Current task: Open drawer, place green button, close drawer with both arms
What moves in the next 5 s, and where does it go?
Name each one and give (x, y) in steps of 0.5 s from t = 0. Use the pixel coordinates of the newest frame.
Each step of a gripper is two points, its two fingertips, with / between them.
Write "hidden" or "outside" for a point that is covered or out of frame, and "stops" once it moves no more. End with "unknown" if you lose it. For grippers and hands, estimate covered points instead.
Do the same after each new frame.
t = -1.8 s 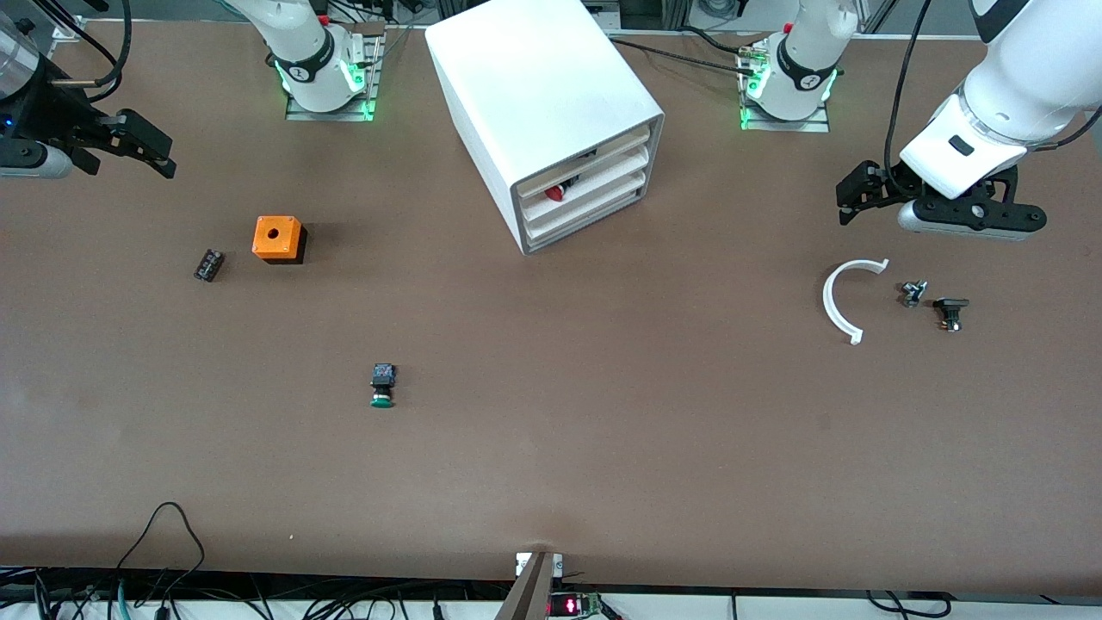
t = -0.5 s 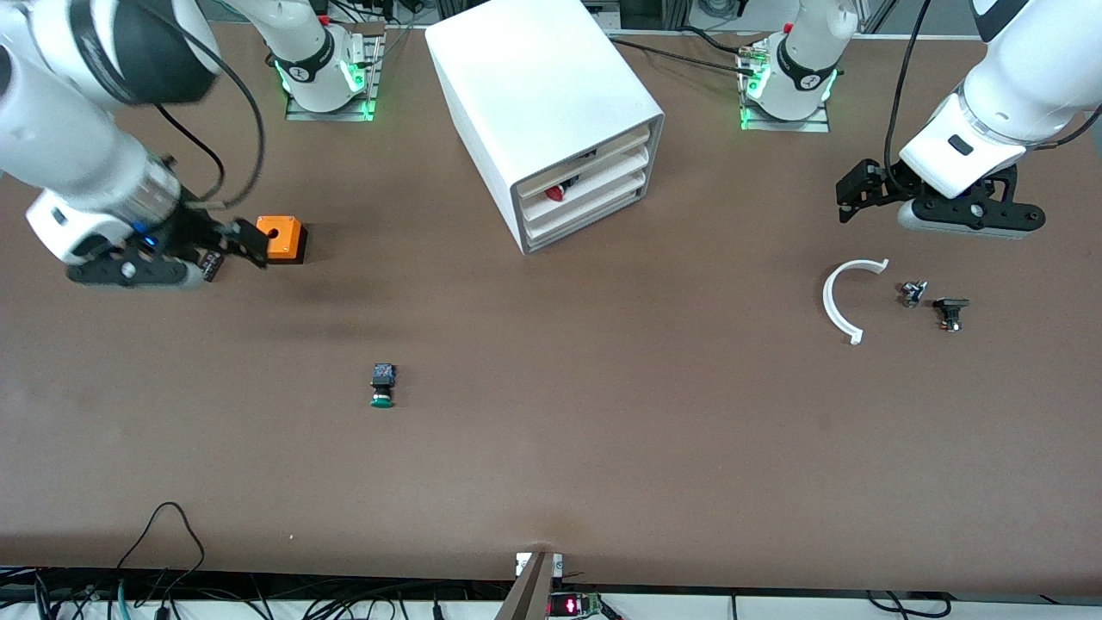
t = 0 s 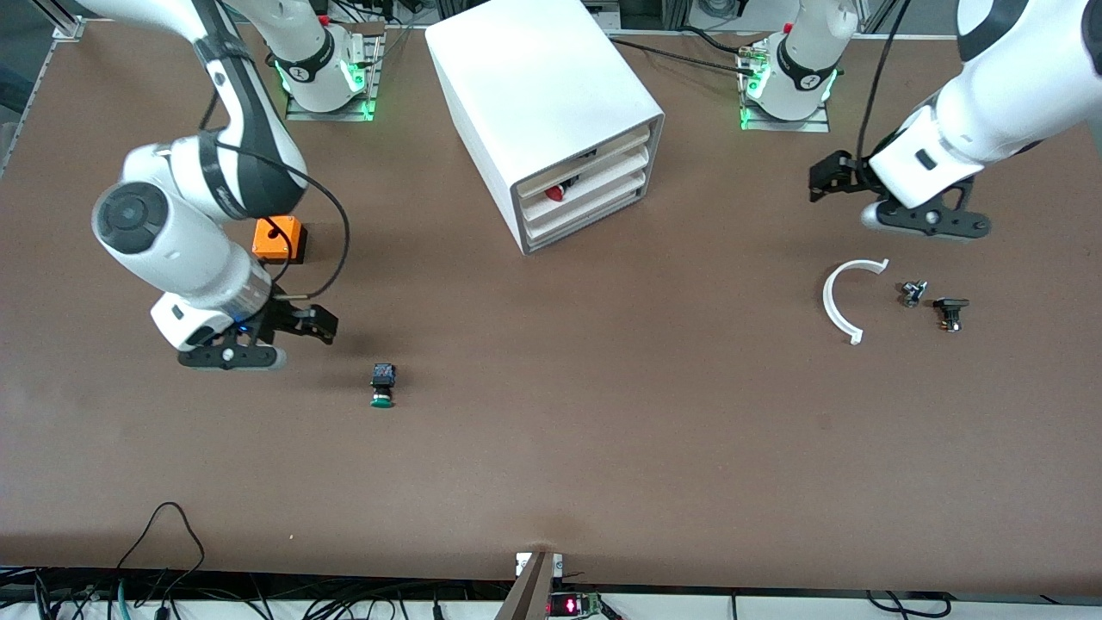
green push button: (382, 386) (382, 386) (382, 386) (382, 386) (382, 386) (383, 386) (390, 384) (402, 365) (453, 334) (531, 294) (582, 275)
white drawer: (567, 184) (567, 184) (567, 184) (567, 184) (567, 184) (567, 184) (567, 184) (567, 184) (589, 217) (598, 230) (601, 234)
robot's left gripper: (812, 195)/(873, 204) (722, 181)/(764, 204) (666, 209)/(684, 238) (650, 205)/(655, 233) (617, 197)/(618, 217) (614, 196)/(615, 215) (604, 194)/(606, 208) (596, 197)/(596, 201) (618, 236)/(619, 240) (629, 261)/(630, 269) (657, 264)/(665, 283)
robot's right gripper: (273, 339)/(327, 340) (327, 366)/(376, 364) (345, 370)/(391, 370) (362, 373)/(406, 372) (374, 378)/(393, 378) (370, 380)/(391, 381) (389, 361)/(409, 369) (411, 340)/(427, 355) (467, 313)/(480, 332) (545, 281)/(556, 301) (597, 259)/(607, 277)

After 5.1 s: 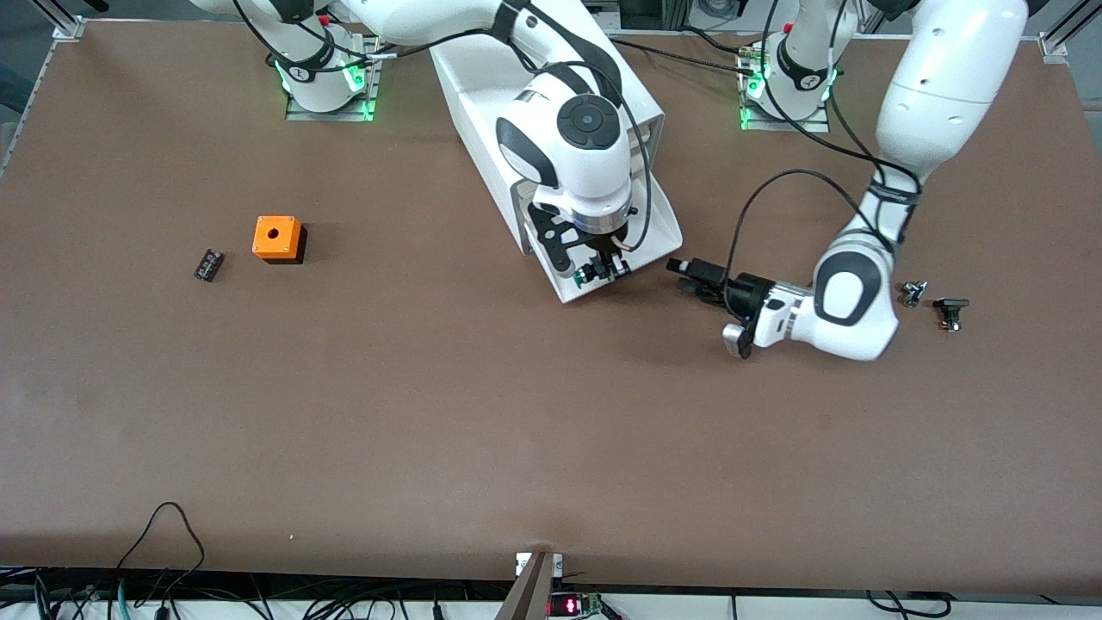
green push button: (591, 272) (608, 262) (610, 262) (611, 262) (612, 262) (613, 261) (607, 254) (599, 243) (586, 221) (579, 208) (577, 204)
white drawer: (601, 234) (601, 234) (601, 234) (601, 234) (601, 234) (601, 234) (595, 226) (588, 215) (576, 196) (568, 186) (567, 184)
robot's left gripper: (667, 264)/(676, 282) (707, 260)/(734, 271) (769, 280)/(816, 292) (769, 317)/(824, 333) (719, 320)/(767, 315) (654, 314)/(694, 300) (619, 285)/(658, 270) (604, 267)/(644, 253) (589, 240)/(629, 227) (584, 232)/(624, 220) (576, 219)/(616, 206)
robot's right gripper: (603, 258)/(612, 276) (619, 250)/(626, 267) (618, 241)/(629, 271) (579, 276)/(602, 316) (469, 306)/(508, 343) (355, 341)/(400, 371) (252, 335)/(304, 355) (148, 259)/(208, 271) (144, 194)/(208, 203) (124, 194)/(189, 199) (101, 225)/(169, 231)

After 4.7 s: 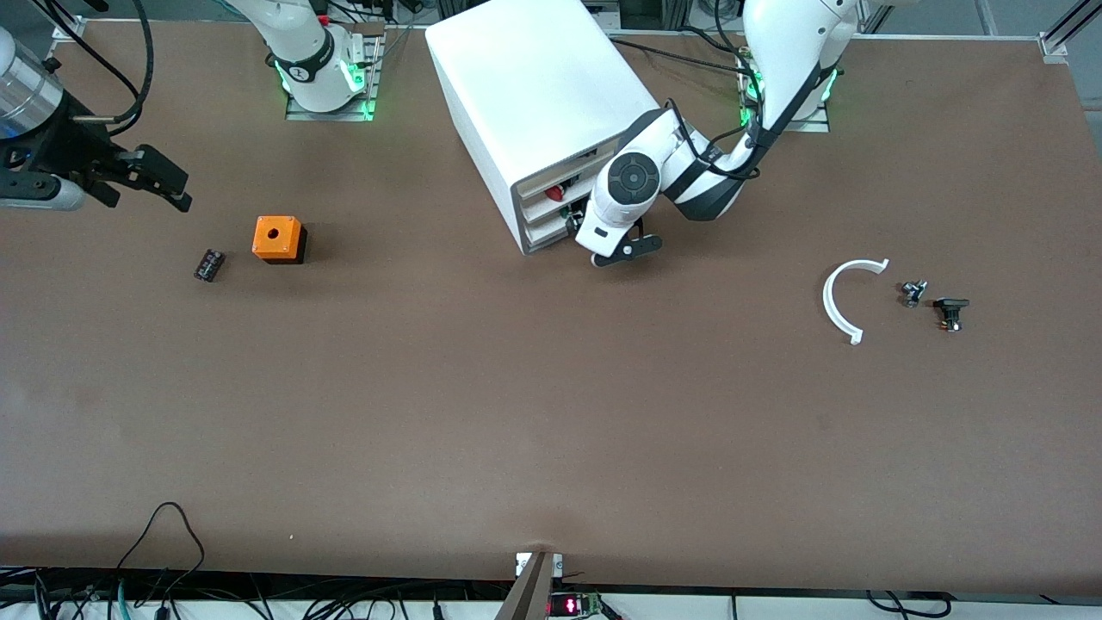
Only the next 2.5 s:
robot's left gripper: (580, 227)/(621, 215) (576, 219)/(616, 205) (611, 243)/(657, 231) (702, 257)/(759, 254) (823, 244)/(890, 253) (890, 263)/(960, 269)
robot's right gripper: (118, 202)/(184, 207) (99, 227)/(167, 233) (100, 219)/(168, 224) (99, 219)/(168, 224) (86, 217)/(157, 222) (85, 216)/(156, 221)

